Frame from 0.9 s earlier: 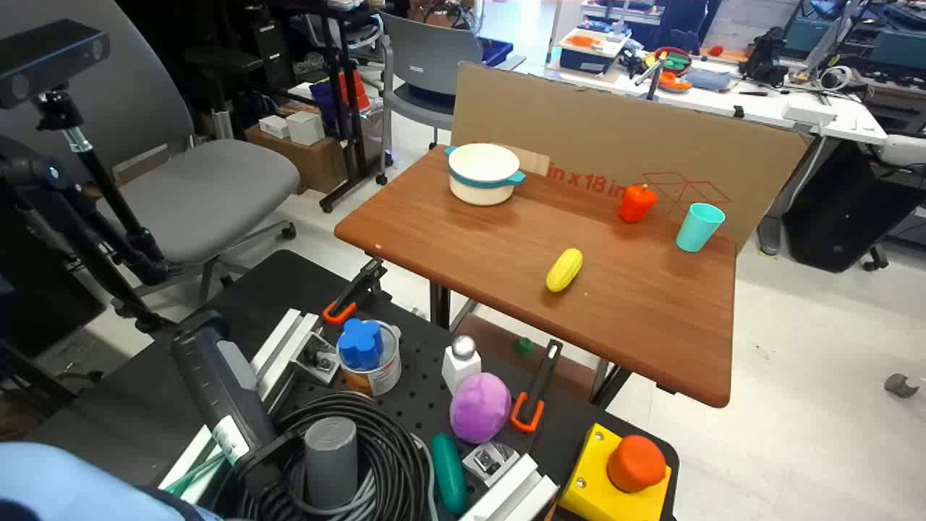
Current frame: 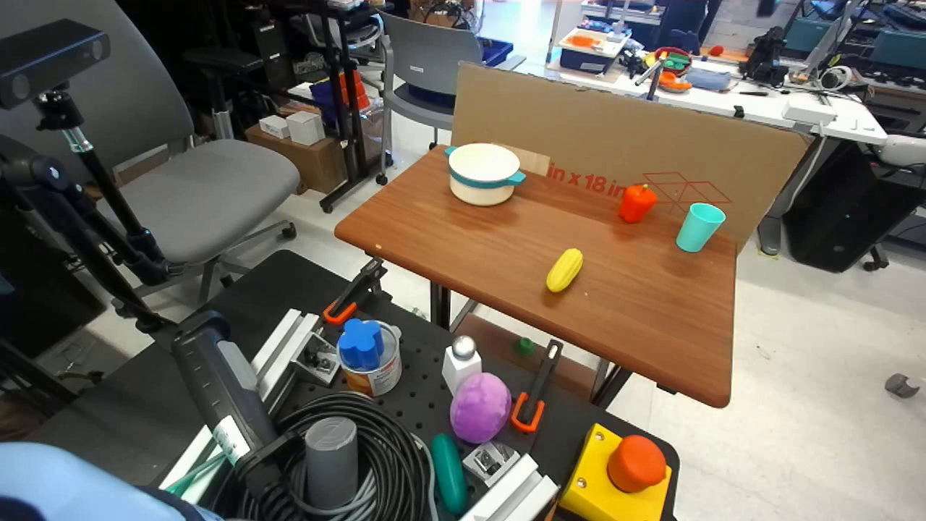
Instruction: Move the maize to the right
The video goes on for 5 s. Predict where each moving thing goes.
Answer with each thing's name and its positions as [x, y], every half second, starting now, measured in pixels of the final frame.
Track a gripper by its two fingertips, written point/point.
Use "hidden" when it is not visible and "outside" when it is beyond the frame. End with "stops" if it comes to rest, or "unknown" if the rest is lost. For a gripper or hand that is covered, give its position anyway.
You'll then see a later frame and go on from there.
yellow toy maize: [564, 269] [564, 269] [564, 269] [564, 269] [564, 269] [570, 265] [601, 245] [660, 229] [721, 237] [710, 264] [698, 282]
gripper: outside/[780, 15] [725, 200]/[617, 182] [687, 235]/[603, 213] [654, 264]/[586, 245] [608, 280]/[549, 264] [595, 289]/[555, 278] [582, 280]/[575, 278] [653, 262]/[645, 259] [727, 269]/[719, 266] [700, 303]/[693, 300] [692, 318]/[684, 315]

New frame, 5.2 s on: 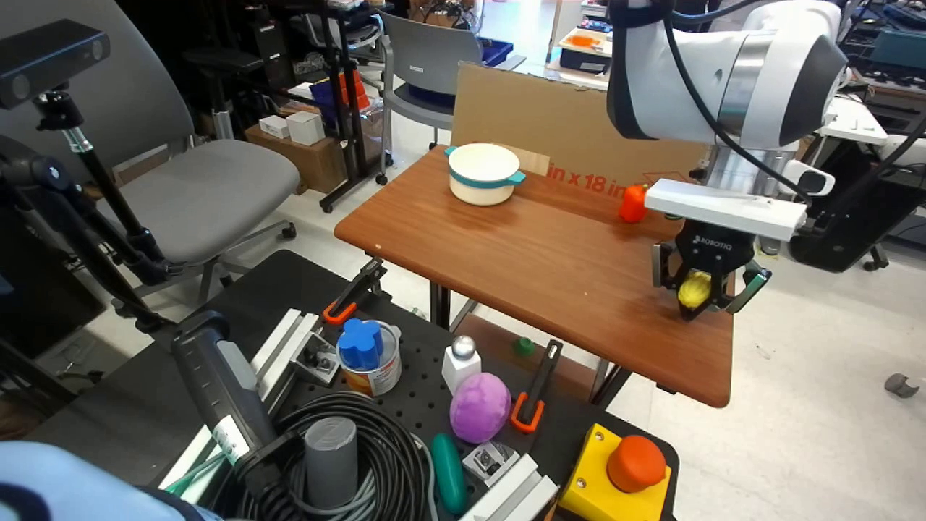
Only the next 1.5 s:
yellow toy maize: [696, 287] [704, 303] stops
gripper: [692, 321]/[684, 319] [712, 325]/[682, 314] [738, 331]/[665, 315] [684, 294]/[610, 287]

